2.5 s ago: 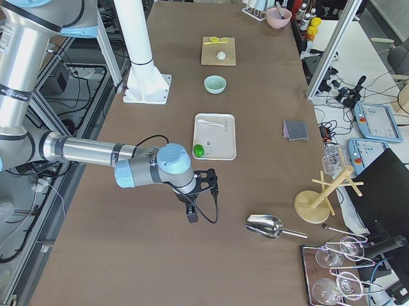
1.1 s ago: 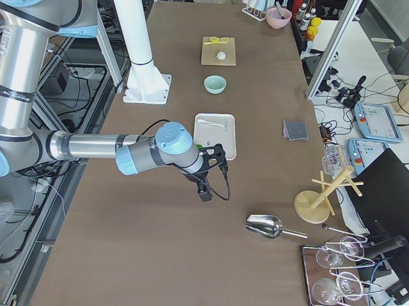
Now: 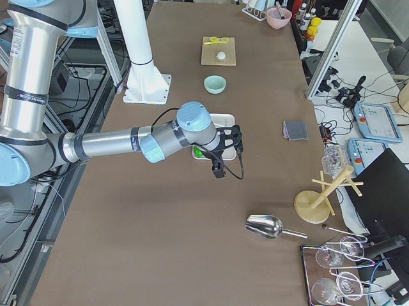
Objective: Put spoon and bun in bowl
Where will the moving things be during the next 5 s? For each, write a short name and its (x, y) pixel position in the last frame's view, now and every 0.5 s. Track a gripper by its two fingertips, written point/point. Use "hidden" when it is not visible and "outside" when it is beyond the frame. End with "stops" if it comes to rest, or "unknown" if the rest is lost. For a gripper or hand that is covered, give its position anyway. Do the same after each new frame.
white spoon: (209, 123) (209, 123) (209, 123) (209, 123) (209, 123) (209, 123) (209, 123) (209, 123) (209, 123) (211, 115) (214, 102)
robot's left gripper: outside/(238, 5) (239, 14)/(235, 18) (236, 23)/(232, 27) (234, 32)/(230, 37) stops
robot's right gripper: (221, 153)/(223, 174) (226, 141)/(226, 160) (228, 130)/(226, 146) (223, 122)/(220, 136) (215, 120)/(213, 128) (214, 122)/(212, 128) (214, 123)/(213, 127) (215, 121)/(214, 125) (215, 123)/(214, 127) (215, 124)/(215, 127) (219, 112)/(218, 114)

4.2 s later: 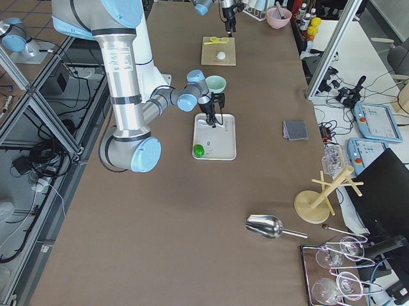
white spoon: (209, 123) (212, 110) (215, 98) (218, 88) (218, 88) (218, 87) (218, 87) (218, 87) (218, 87) (218, 87) hidden
robot's left gripper: (234, 33)/(230, 38) (234, 33)/(230, 38) (234, 33)/(230, 38) (234, 33)/(230, 38) (234, 33)/(230, 38) (233, 34)/(230, 38) (230, 38)/(227, 43) (223, 49)/(220, 55) (220, 55)/(219, 58) (223, 58)/(222, 59) (218, 70)/(218, 70)
robot's right gripper: (215, 124)/(214, 128) (215, 123)/(215, 125) (220, 105)/(219, 107) (223, 88)/(221, 90) (222, 86)/(220, 87) (220, 83)/(218, 85) (228, 72)/(220, 81) (237, 76)/(234, 87) (243, 81)/(243, 93) (246, 88)/(248, 102) (245, 112)/(250, 128)

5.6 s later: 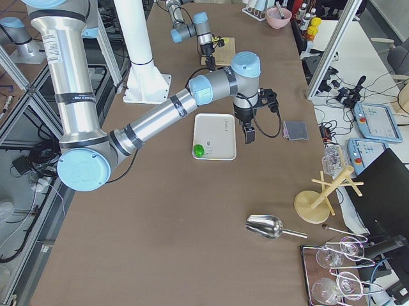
robot's left gripper: (214, 77)/(213, 77) (218, 70)/(214, 74) (232, 43)/(228, 49) (244, 7)/(238, 14) outside outside stops
robot's right gripper: (241, 125)/(248, 142) (239, 131)/(245, 149) (226, 153)/(230, 172) (219, 165)/(222, 185) (218, 169)/(220, 189) (218, 172)/(219, 192) (217, 172)/(218, 192) (215, 172)/(217, 192) stops

